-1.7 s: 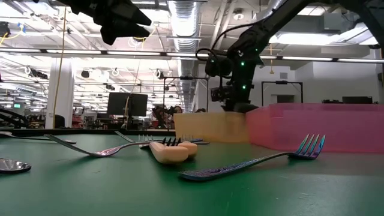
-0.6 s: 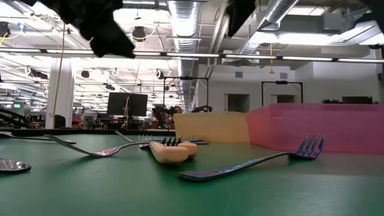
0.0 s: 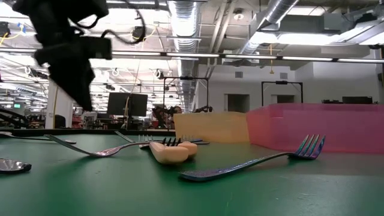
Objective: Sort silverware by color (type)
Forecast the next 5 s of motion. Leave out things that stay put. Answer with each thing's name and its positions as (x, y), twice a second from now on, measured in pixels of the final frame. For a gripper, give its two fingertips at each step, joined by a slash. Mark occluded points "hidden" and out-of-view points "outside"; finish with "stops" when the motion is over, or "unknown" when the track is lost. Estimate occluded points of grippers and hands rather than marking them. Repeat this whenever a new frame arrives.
silver metal fork: (34, 137) (34, 137) (34, 137) (36, 132) (40, 123) (84, 78) (120, 20) (132, 14) (149, 19) (163, 26) (171, 26)
robot's left gripper: (92, 111)/(89, 111) (50, 123)/(41, 128) (30, 138)/(21, 144) (23, 145)/(19, 148) (58, 131)/(58, 131) (117, 69)/(117, 69) outside outside outside (170, 7)/(170, 7) (179, 3)/(179, 3)
robot's right gripper: outside outside outside outside outside outside outside outside/(217, 6) (190, 6)/(192, 18) (178, 2)/(180, 15) (178, 8)/(183, 20)

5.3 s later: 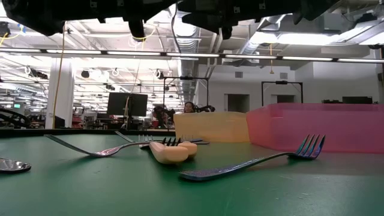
silver metal fork: (174, 20) (177, 19) (179, 18) (181, 17) (181, 17) (184, 16) (204, 17) (247, 44) (276, 76) hidden hidden
robot's left gripper: outside outside outside outside outside (187, 8)/outside (165, 5)/outside (162, 17)/(164, 7) (161, 20)/(164, 10) (161, 21)/(164, 11) (161, 23)/(163, 14)
robot's right gripper: (178, 8)/(183, 20) (178, 7)/(182, 19) (178, 7)/(182, 18) (180, 12)/(180, 13) (180, 15)/(181, 16) (181, 12)/(181, 13) (203, 9)/(204, 10) (247, 53)/(247, 53) (282, 90)/(283, 90) (299, 106)/(300, 106) (312, 126)/(313, 126)

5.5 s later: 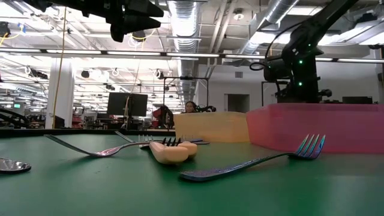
robot's left gripper: (160, 24)/(163, 15) (160, 25)/(163, 17) (160, 26)/(163, 17) (160, 26)/(163, 17) (160, 26)/(163, 17) (160, 26)/(163, 17) (160, 26)/(163, 17) (160, 26)/(163, 17) (160, 26)/(163, 17) (160, 26)/(163, 17) (158, 32)/(161, 24)
robot's right gripper: (312, 128)/(312, 127) (316, 135)/(317, 135) (317, 137)/(317, 137) (316, 137)/(317, 137) (312, 138)/(314, 137) (311, 138)/(313, 137) (310, 138)/(313, 137) (309, 138)/(313, 137) (305, 133)/(309, 132) (305, 132)/(310, 131) (295, 119)/(301, 119)

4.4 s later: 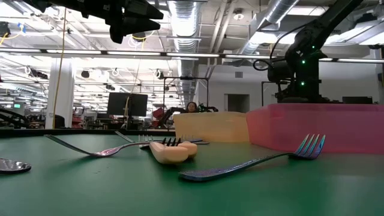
iridescent metal fork: (161, 141) (161, 141) (161, 141) (161, 141) (161, 141) (161, 141) (160, 138) (159, 130) (158, 106) (156, 57) (152, 22)
robot's left gripper: (160, 26)/(163, 17) (159, 29)/(162, 21) (155, 44)/(157, 36) (144, 64)/(144, 58) (148, 95)/(148, 94) (157, 133)/(156, 137) (149, 147)/(147, 149) (150, 145)/(150, 145) (157, 110)/(157, 110) (164, 50)/(164, 50) (157, 18)/(157, 18)
robot's right gripper: (306, 132)/(310, 131) (300, 126)/(306, 126) (277, 89)/(282, 93) (270, 73)/(273, 80) (264, 53)/(263, 62) (266, 51)/(264, 60) (265, 52)/(264, 61) (265, 52)/(263, 61) (255, 49)/(254, 58) (236, 45)/(234, 54) (180, 22)/(180, 31)

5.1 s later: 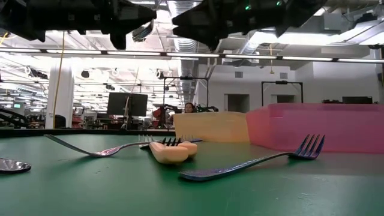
iridescent metal fork: (151, 19) (148, 19) (154, 22) (159, 24) (163, 26) (168, 28) (171, 32) (180, 35) (220, 40) (263, 54) (301, 74)
robot's left gripper: (156, 15)/(156, 15) (152, 14)/(152, 14) (157, 14)/(157, 14) (167, 17)/(167, 17) (170, 20)/(170, 20) (171, 22)/(171, 22) (172, 39)/(172, 34) (168, 51)/(168, 41) (153, 54)/(155, 46) (141, 53)/(143, 44) (139, 55)/(142, 46)
robot's right gripper: (173, 21)/(173, 31) (166, 5)/(167, 16) outside/(168, 10) (162, 10)/(163, 21) (161, 9)/(163, 17) (162, 19)/(162, 20) (162, 25)/(163, 25) (172, 34)/(172, 35) (214, 40)/(214, 40) (257, 60)/(257, 60) (288, 79)/(288, 79)

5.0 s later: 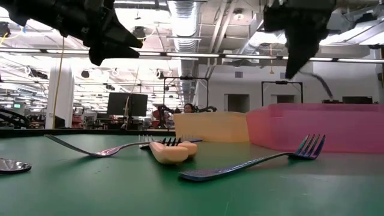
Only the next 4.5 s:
robot's left gripper: (139, 55)/(142, 46) (138, 58)/(141, 50) (137, 60)/(140, 53) (137, 60)/(140, 53) (137, 60)/(140, 53) (137, 61)/(140, 54) (137, 61)/(140, 54) (137, 61)/(140, 54) (137, 59)/(137, 50) (140, 7)/outside
robot's right gripper: (288, 79)/(288, 79) (323, 115)/(323, 115) (330, 128)/(330, 128) (330, 144)/(329, 143) (318, 145)/(316, 144) (314, 145)/(312, 144) (319, 143)/(317, 142) (314, 119)/(310, 120) (285, 80)/(282, 86) (282, 67)/(279, 74)

